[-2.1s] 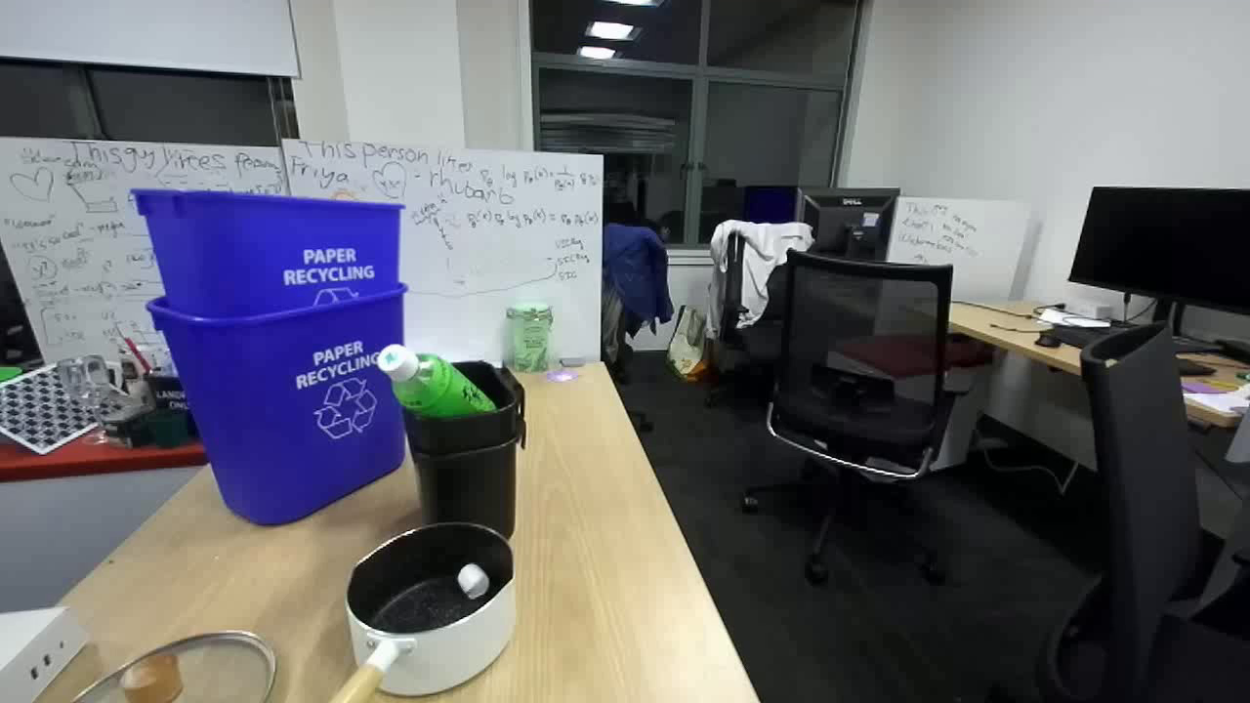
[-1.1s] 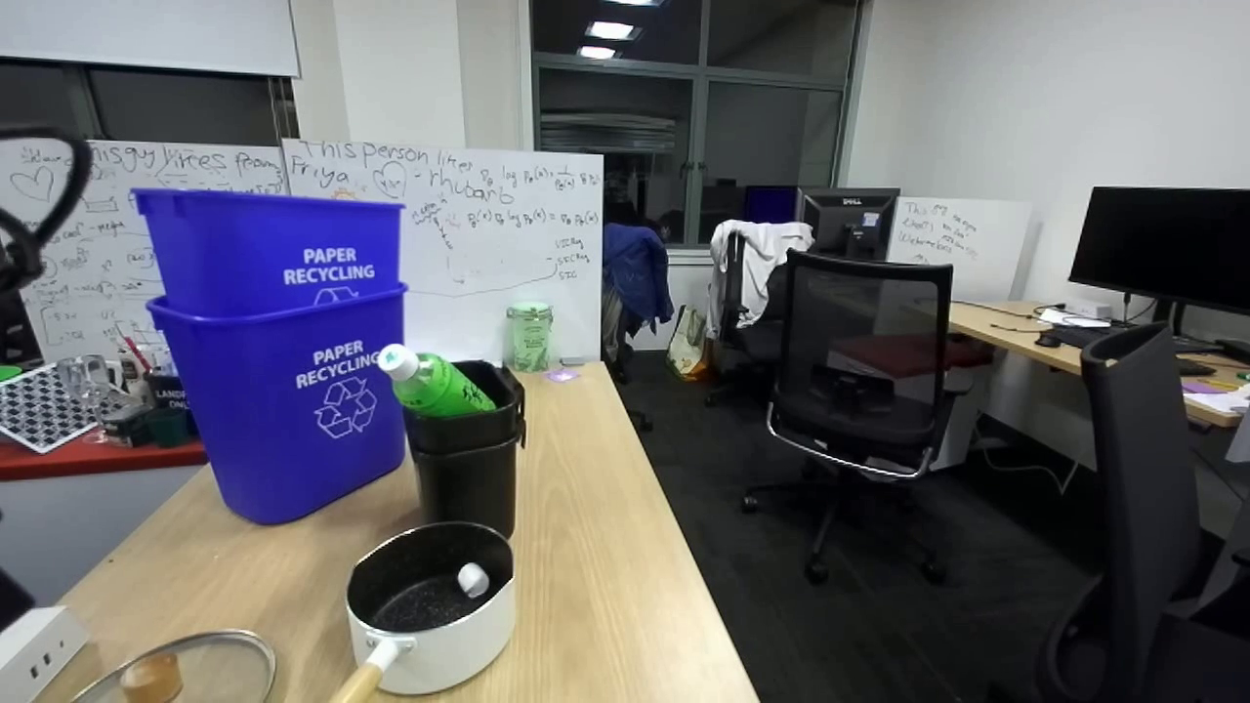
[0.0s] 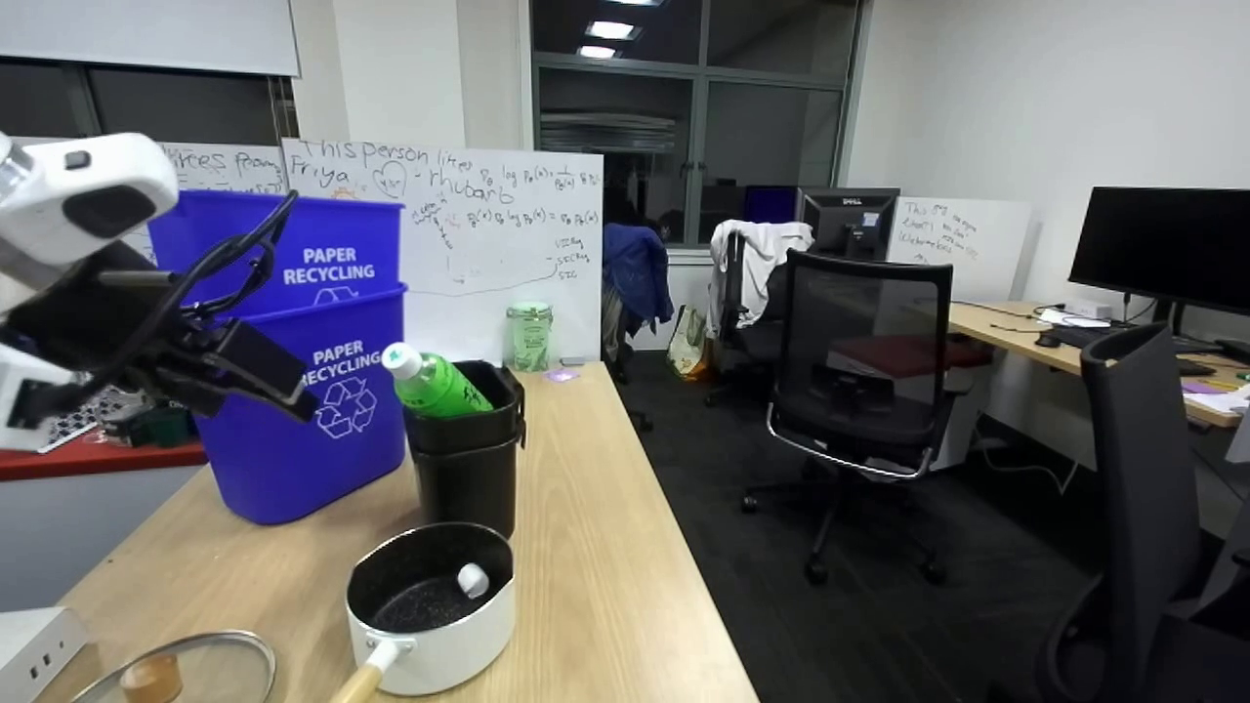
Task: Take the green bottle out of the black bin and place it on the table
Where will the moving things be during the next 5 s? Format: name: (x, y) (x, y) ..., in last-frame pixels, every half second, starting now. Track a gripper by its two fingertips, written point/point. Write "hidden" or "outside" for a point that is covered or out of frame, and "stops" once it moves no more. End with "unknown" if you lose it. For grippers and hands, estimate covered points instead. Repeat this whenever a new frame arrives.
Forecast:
green plastic bottle: (445, 392) (445, 392) (445, 392) (445, 392) (445, 392) (446, 392) (449, 390) (448, 361) (393, 301) (309, 338) (243, 408)
gripper: (310, 413)/(222, 410) (405, 373)/(331, 373) (429, 332)/(360, 330) (412, 359)/(346, 349) (420, 360)/(368, 350) (410, 359)/(387, 354) (413, 359)/(391, 354) (424, 311)/(402, 305) (361, 242)/(338, 236) (258, 193)/(230, 187) (223, 314)/(191, 306)

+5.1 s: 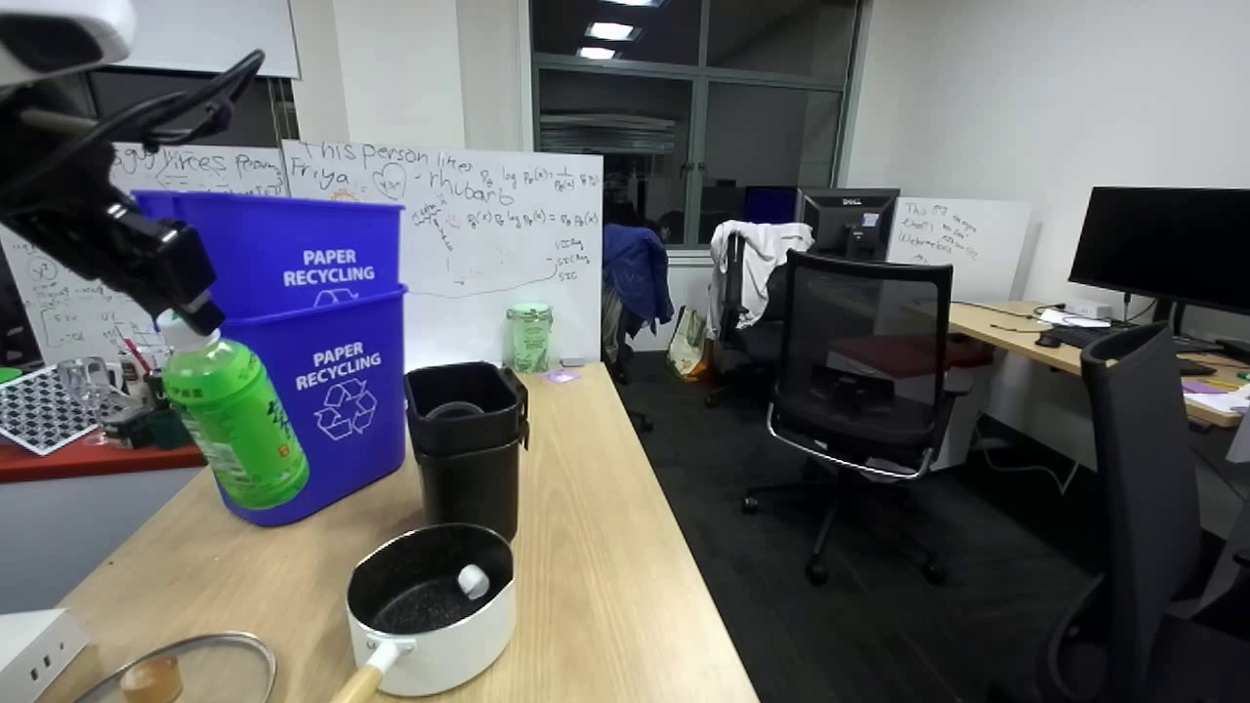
green plastic bottle: (234, 418) (152, 513) (62, 535) (0, 629) hidden hidden hidden hidden hidden hidden hidden
gripper: (208, 330)/(176, 322) (131, 417)/(92, 413) (37, 403)/outside outside outside outside outside outside outside outside outside

